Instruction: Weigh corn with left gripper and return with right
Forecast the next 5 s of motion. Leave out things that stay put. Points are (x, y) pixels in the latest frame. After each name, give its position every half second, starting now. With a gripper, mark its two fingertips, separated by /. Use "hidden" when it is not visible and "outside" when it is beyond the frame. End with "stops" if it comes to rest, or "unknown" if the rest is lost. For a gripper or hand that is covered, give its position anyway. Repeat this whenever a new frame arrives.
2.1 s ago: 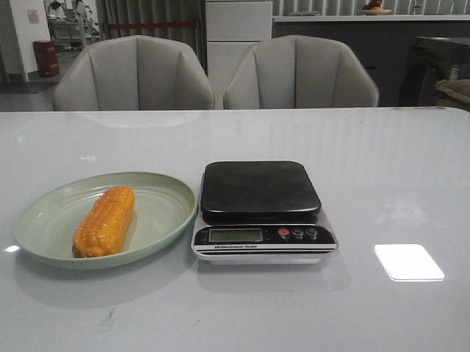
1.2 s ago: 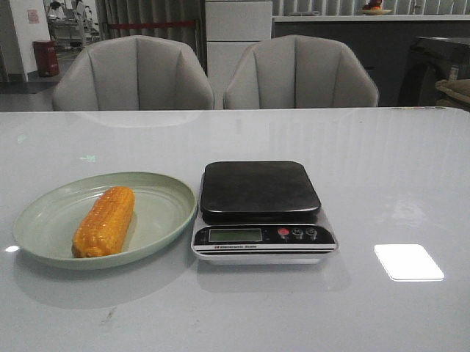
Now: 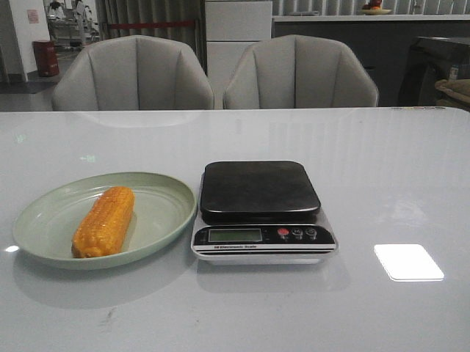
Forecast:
orange corn cob: (105, 221) (105, 221) (105, 221) (105, 221) (108, 214) (165, 182) (239, 151) (247, 178) stops
robot's left gripper: outside outside outside (78, 181)/(125, 184) (97, 242)/(134, 246) (175, 146)/(200, 143) (248, 170)/(276, 165) (247, 182)/(289, 176) (193, 106)/(238, 101) (15, 26)/(61, 11) outside

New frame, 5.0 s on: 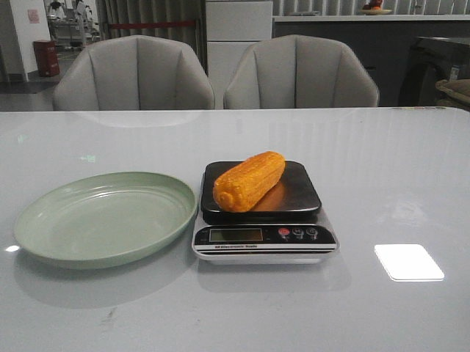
orange corn cob: (248, 182) (248, 182) (248, 182) (248, 182) (248, 182) (248, 182) (248, 182) (244, 178) (149, 181) (99, 211) (91, 221)
robot's right gripper: outside outside outside outside (308, 75)/(373, 92) (214, 100)/(273, 114) (222, 168)/(276, 180) (225, 187)/(264, 196) (100, 178)/(144, 188) (70, 201)/(125, 212) (164, 113)/(220, 117)

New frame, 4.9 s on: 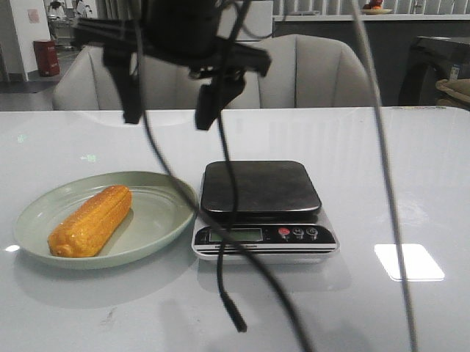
robot's right gripper: (143, 125)/(199, 132) (233, 95)/(293, 92) (372, 99)/(437, 98) outside outside outside outside outside outside outside outside

